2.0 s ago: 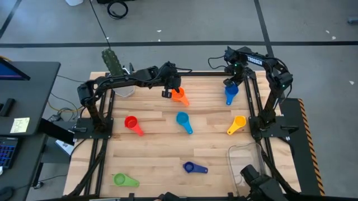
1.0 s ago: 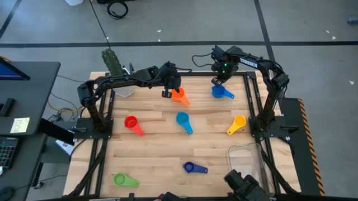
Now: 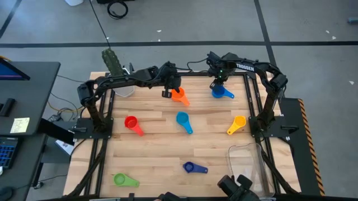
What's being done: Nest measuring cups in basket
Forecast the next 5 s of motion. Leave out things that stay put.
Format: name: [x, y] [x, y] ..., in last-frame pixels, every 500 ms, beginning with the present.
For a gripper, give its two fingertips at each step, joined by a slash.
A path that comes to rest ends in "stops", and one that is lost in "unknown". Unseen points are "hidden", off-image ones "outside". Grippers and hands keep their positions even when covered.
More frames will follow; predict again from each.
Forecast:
blue measuring cup: [222, 92] [221, 91] [217, 89] [215, 85] [204, 86] [192, 85] [178, 80] [173, 78] [174, 88] [177, 91] [180, 94]
robot's left gripper: [176, 78]/[176, 82] [176, 78]/[176, 82] [176, 78]/[176, 82] [176, 77]/[175, 80] [169, 74]/[169, 77] [155, 71]/[156, 75] [152, 69]/[153, 73] [149, 66]/[150, 70] stops
robot's right gripper: [218, 86]/[220, 83] [219, 87]/[221, 85] [218, 83]/[218, 83] [217, 77]/[217, 76] [205, 78]/[206, 78] [194, 81]/[194, 80] [177, 71]/[177, 71] [176, 71]/[176, 71] [177, 82]/[177, 82] [181, 82]/[181, 82] [182, 88]/[182, 88]

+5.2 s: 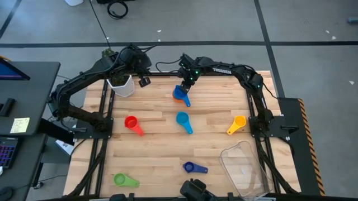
red measuring cup: [133, 124] [133, 124] [133, 124] [133, 124] [133, 124] [133, 124] [133, 124] [133, 124] [132, 124] [131, 124] [146, 113]
robot's left gripper: [148, 65]/[149, 69] [148, 65]/[149, 69] [146, 69]/[147, 72] [130, 95]/[133, 97] [129, 110]/[133, 110] [132, 117]/[135, 117] [135, 120]/[138, 119] [135, 119]/[138, 119] [135, 121]/[139, 121] [137, 120]/[137, 120] [153, 110]/[153, 110]
robot's right gripper: [182, 89]/[183, 88] [182, 89]/[183, 87] [191, 78]/[191, 77] [200, 69]/[201, 69] [208, 63]/[208, 62] [209, 63]/[210, 61] [209, 63]/[210, 61] [209, 62]/[210, 61] [209, 62]/[209, 61] [208, 61]/[209, 60] [215, 56]/[215, 56]

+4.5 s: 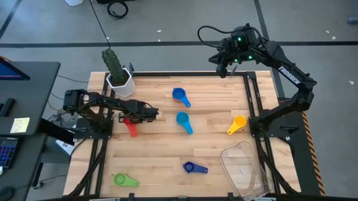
red measuring cup: [131, 124] [146, 113] [164, 99] [174, 95] stops
robot's left gripper: [137, 120]/[137, 120] [153, 110]/[153, 110] [172, 92]/[172, 92] [183, 92]/[183, 92] [182, 94]/[182, 94] [181, 94]/[183, 95] [180, 93]/[182, 94] [179, 94]/[180, 94] [180, 94]/[182, 94] [163, 92]/[165, 93] [163, 101]/[163, 101]
robot's right gripper: [208, 61]/[209, 60] [215, 56]/[215, 56] [220, 53]/[220, 52] [221, 55]/[221, 54] [221, 55]/[221, 54] [221, 55]/[221, 54] [221, 55]/[221, 55] [221, 55]/[221, 55] [221, 55]/[221, 55] [210, 71]/[210, 70] [199, 81]/[199, 81]

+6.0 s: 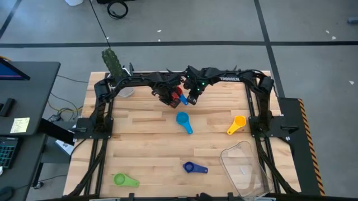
robot's left gripper: [170, 105]/[170, 105] [172, 105]/[172, 106] [172, 106]/[172, 106] [173, 106]/[173, 106] [176, 106]/[176, 106] [180, 104]/[180, 104] [176, 104]/[176, 104] [161, 104]/[162, 104] [156, 113]/[156, 113] [167, 110]/[168, 111] [174, 117]/[174, 119]
robot's right gripper: [189, 98]/[189, 98] [187, 98]/[187, 98] [188, 96]/[188, 96] [187, 96]/[187, 96] [187, 101]/[187, 101] [186, 103]/[186, 103] [190, 98]/[190, 98] [205, 92]/[205, 92] [211, 94]/[211, 93] [212, 94]/[212, 91] [213, 93]/[213, 90]

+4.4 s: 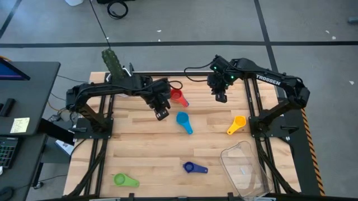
teal measuring cup: [184, 122] [184, 122] [184, 122] [184, 122] [184, 122] [182, 121] [185, 106] [181, 92] [180, 95] stops
robot's left gripper: [164, 110]/[165, 112] [173, 115]/[172, 117] [180, 119]/[179, 121] [181, 122]/[180, 124] [180, 124]/[179, 126] [176, 125]/[176, 125] [178, 109]/[178, 110] [177, 96]/[176, 96] [175, 99]/[175, 100] [175, 98]/[174, 100] [175, 100]/[175, 102]
robot's right gripper: [212, 95]/[212, 92] [213, 93]/[213, 90] [213, 93]/[213, 90] [214, 93]/[214, 90] [214, 93]/[214, 90] [214, 93]/[214, 90] [215, 93]/[215, 89] [215, 92]/[215, 88] [216, 89]/[216, 86] [216, 89]/[216, 85] [211, 88]/[211, 86]

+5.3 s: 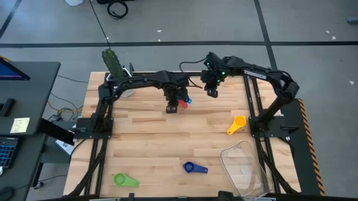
robot's left gripper: [176, 105]/[176, 107] [178, 104]/[178, 104] [179, 107]/[180, 107] [181, 107]/[181, 107] [182, 107]/[182, 107] [185, 106]/[185, 106] [178, 107]/[178, 107] [174, 107]/[174, 107] [173, 104]/[173, 104] stops
robot's right gripper: [204, 91]/[204, 89] [198, 95]/[198, 94] [195, 94]/[195, 94] [190, 95]/[190, 95] [190, 99]/[189, 99] [189, 102]/[189, 101] [191, 98]/[191, 98] [189, 99]/[189, 99] [187, 98]/[187, 98] [187, 98]/[187, 98] [185, 102]/[185, 102]

